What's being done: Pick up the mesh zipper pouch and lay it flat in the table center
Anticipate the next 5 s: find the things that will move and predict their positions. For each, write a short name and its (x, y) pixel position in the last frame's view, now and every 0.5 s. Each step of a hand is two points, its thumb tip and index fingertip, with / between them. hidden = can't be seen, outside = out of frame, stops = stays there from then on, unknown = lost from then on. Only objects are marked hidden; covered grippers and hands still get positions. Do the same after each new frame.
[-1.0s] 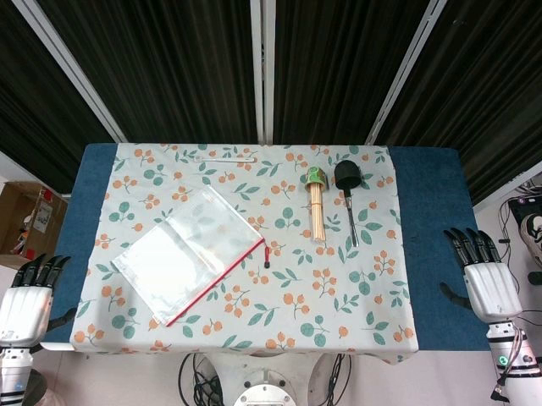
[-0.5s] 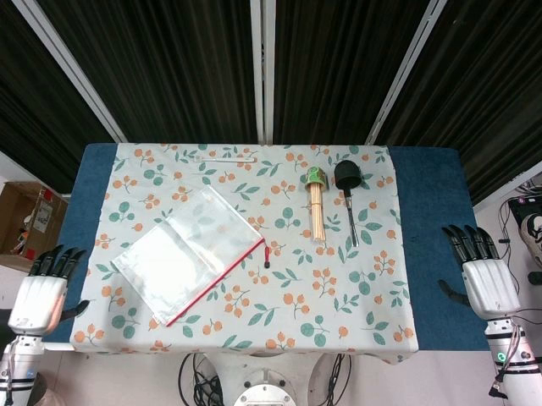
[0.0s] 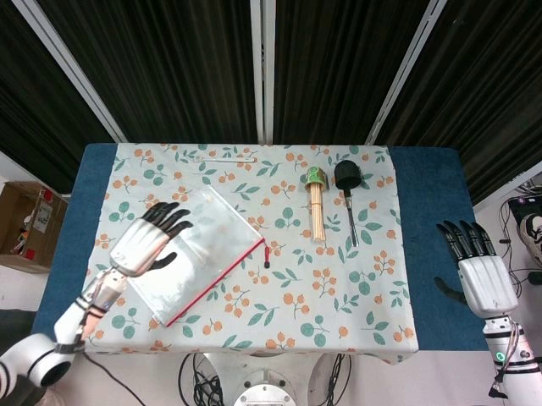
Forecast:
clear mesh pouch with red zipper: (187, 254) (187, 254) (187, 254) (187, 254) (187, 254) (187, 253) (176, 252) (168, 260) (167, 266) (167, 268) (169, 271)
left robot hand: (176, 254)/(192, 224) (245, 251)/(261, 235) (263, 258)/(274, 246) (265, 258)/(272, 250) (265, 254)/(272, 246) (264, 247)/(273, 233) (232, 240)/(234, 232) (207, 257)/(207, 248) (210, 271)/(210, 261) (208, 274)/(207, 264) (204, 274)/(203, 265)
right robot hand: (435, 277)/(437, 224) (443, 279)/(447, 226) (445, 279)/(450, 225) (448, 279)/(453, 226) (446, 276)/(450, 223) (438, 271)/(440, 217) (372, 251)/(354, 200) (291, 245)/(258, 208) (240, 252)/(213, 232) (226, 266)/(204, 251) (216, 263)/(203, 250)

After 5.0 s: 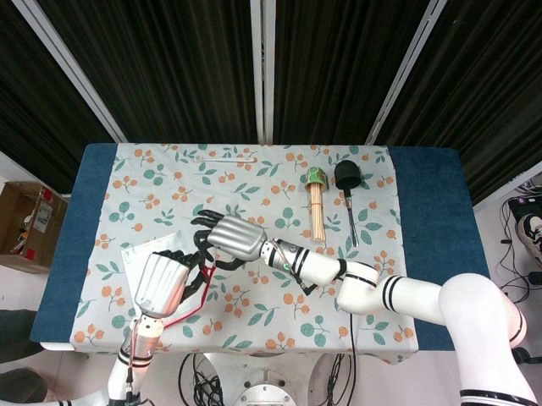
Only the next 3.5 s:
clear mesh pouch with red zipper: (169, 271) (168, 263) (178, 247) (196, 238) (210, 237) (221, 242) (239, 246) (251, 248)
left robot hand: (204, 274)/(203, 265) (198, 270)/(195, 264) (195, 268)/(191, 263) (182, 268)/(179, 265) (162, 269)/(158, 266) (152, 264)/(146, 241) (129, 262)/(118, 208) (114, 265)/(98, 211)
right robot hand: (216, 263)/(203, 250) (211, 251)/(206, 247) (216, 238)/(214, 234) (230, 237)/(228, 234) (245, 237)/(243, 233) (262, 249)/(259, 246) (307, 274)/(293, 253) (346, 288)/(317, 240)

